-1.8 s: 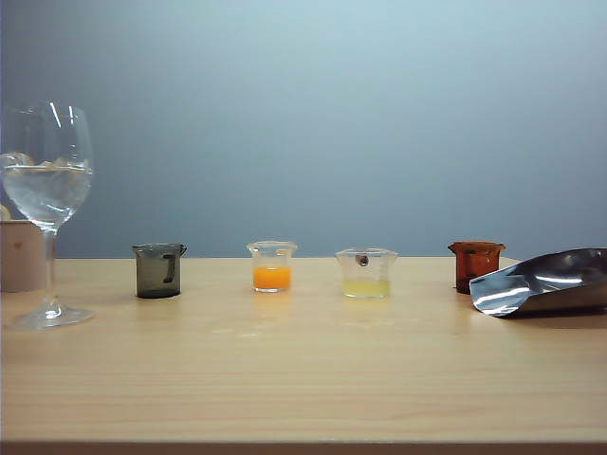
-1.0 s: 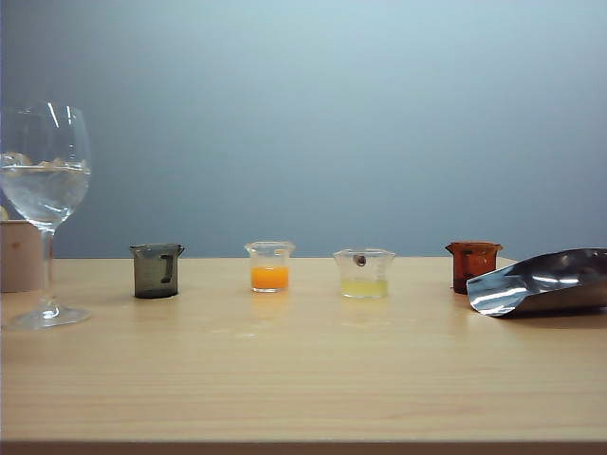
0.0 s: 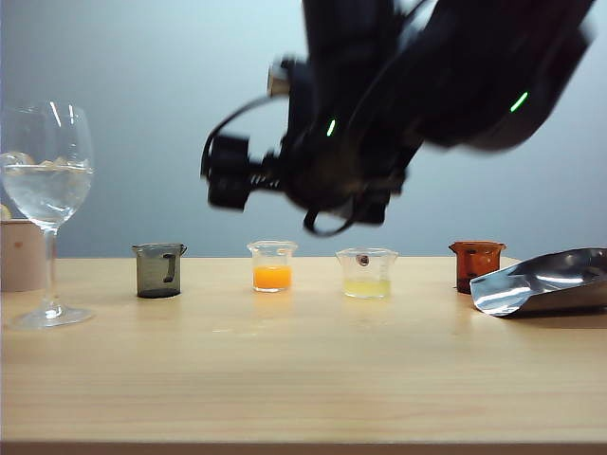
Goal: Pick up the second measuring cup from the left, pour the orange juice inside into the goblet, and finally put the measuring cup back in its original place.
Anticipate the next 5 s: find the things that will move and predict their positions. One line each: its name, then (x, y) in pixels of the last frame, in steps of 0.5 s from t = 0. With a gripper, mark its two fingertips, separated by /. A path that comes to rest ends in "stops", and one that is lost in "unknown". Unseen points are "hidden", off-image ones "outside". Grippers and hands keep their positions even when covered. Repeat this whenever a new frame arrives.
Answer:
clear orange juice measuring cup: (272, 266) (272, 266) (272, 266) (273, 266) (270, 260) (245, 227) (223, 146) (211, 74) (201, 64) (174, 62) (164, 45)
robot's right gripper: (232, 190)/(314, 202) (214, 241)/(280, 253) (229, 255)/(292, 265) (236, 268)/(296, 277) (253, 271)/(288, 276) (221, 232)/(255, 235) (184, 150)/(219, 155) (181, 67)/(217, 80) (171, 66)/(207, 81) (137, 63)/(176, 78) (131, 45)/(170, 57)

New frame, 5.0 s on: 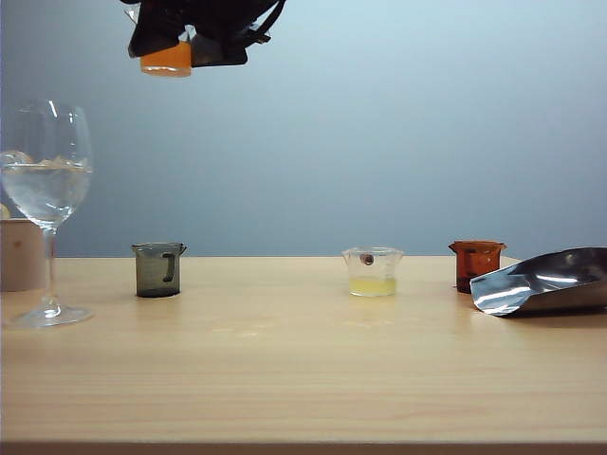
clear orange juice measuring cup: (164, 43) (150, 64) (135, 78) (121, 86) (111, 92) (110, 80) (107, 61) (103, 61) (91, 55) (82, 46) (77, 39)
robot's right gripper: (132, 47)/(170, 58) (115, 79)/(152, 85) (95, 83)/(133, 85) (101, 104)/(138, 102) (85, 105)/(121, 96) (89, 88)/(120, 72) (90, 86)/(119, 70) (83, 84)/(107, 64) (80, 80)/(99, 54) (82, 72)/(96, 41) (81, 68)/(89, 33)

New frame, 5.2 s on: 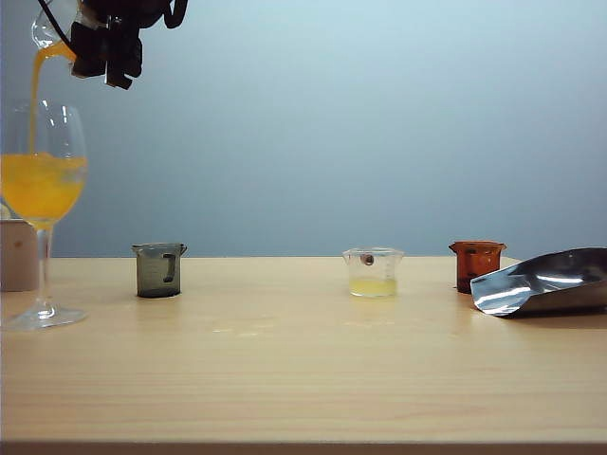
clear orange juice measuring cup: (74, 36) (71, 23) (69, 25) (66, 21) (65, 21) (87, 24) (137, 40) (174, 63) (193, 46) (246, 2) (244, 1)
robot's right gripper: (75, 65)/(80, 28) (76, 53)/(76, 13) (75, 57)/(70, 14) (71, 50)/(63, 6) (71, 50)/(61, 6) (67, 51)/(69, 10) (150, 61)/(179, 49) (165, 85)/(197, 82) (179, 70)/(212, 81) (213, 1)/(246, 15) outside/(246, 3)

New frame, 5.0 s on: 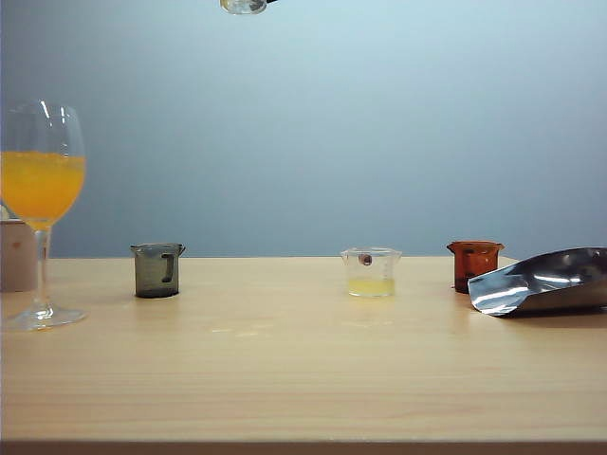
clear orange juice measuring cup: (244, 1) hidden (276, 66) (253, 175) (261, 228) (258, 269) (244, 270) (243, 271) (250, 272) stops
robot's right gripper: outside/(245, 1) outside (251, 23)/(289, 38) (215, 189)/(252, 193) (238, 219)/(273, 224) (239, 275)/(275, 279) (221, 276)/(286, 282) (211, 277)/(277, 278) (218, 255)/(286, 257) (279, 203)/(314, 208) outside

